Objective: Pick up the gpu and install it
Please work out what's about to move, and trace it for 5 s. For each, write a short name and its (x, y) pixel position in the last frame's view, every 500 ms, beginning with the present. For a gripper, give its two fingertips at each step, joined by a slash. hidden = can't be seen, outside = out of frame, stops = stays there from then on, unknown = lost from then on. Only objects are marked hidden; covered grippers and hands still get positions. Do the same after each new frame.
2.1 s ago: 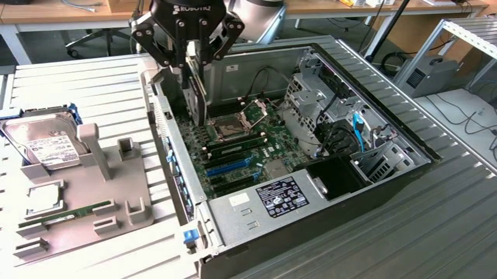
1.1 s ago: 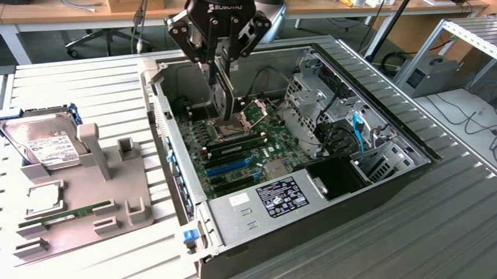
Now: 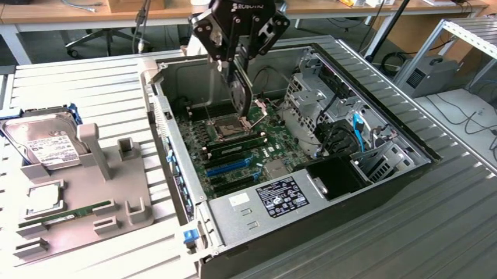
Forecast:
graphics card with black fan: (239, 84) (247, 82) (253, 81) (257, 80) (265, 79) (271, 78) (277, 76) (282, 75) (283, 75) (286, 74) (291, 73)
gripper: (240, 74)/(230, 76) (248, 73)/(238, 75) (254, 72)/(244, 73) (260, 71)/(250, 73) (268, 70)/(258, 71) (275, 69)/(266, 70) (282, 68)/(273, 69) (285, 67)/(276, 68) (287, 67)/(278, 68) (291, 66)/(282, 67) (295, 65)/(287, 67)

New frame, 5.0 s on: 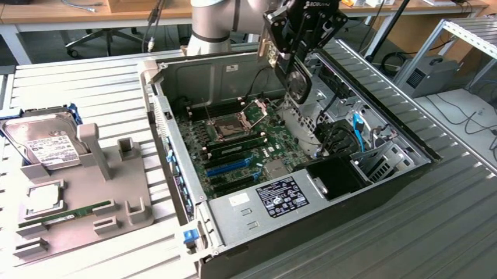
graphics card with black fan: (291, 73) (295, 72) (299, 71) (303, 70) (308, 69) stops
gripper: (295, 65)/(287, 67) (299, 65)/(291, 66) (304, 64)/(296, 65) (309, 63)/(301, 64) (314, 63)/(305, 64) (317, 62)/(309, 63) (317, 62)/(309, 63) (316, 63)/(308, 65) stops

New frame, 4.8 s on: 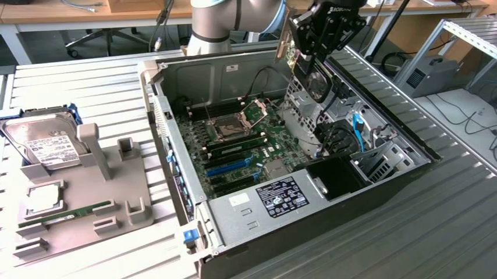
graphics card with black fan: (309, 71) (309, 71) (309, 71) (307, 70) (305, 69) (303, 67) (301, 67) (299, 66) (297, 66) stops

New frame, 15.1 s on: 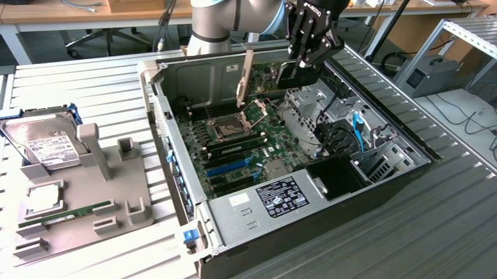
graphics card with black fan: (279, 76) (279, 76) (278, 76) (276, 76) (274, 77) (272, 77) (269, 77) (266, 78) (262, 79) (261, 79) (257, 80)
gripper: (292, 66)/(297, 72) (291, 66)/(296, 72) (291, 66)/(296, 72) (291, 66)/(296, 72) (288, 67)/(293, 73) (285, 67)/(290, 74) (283, 68)/(287, 74) (279, 69)/(284, 75) (278, 69)/(282, 75) (277, 69)/(281, 75) (273, 70)/(277, 76)

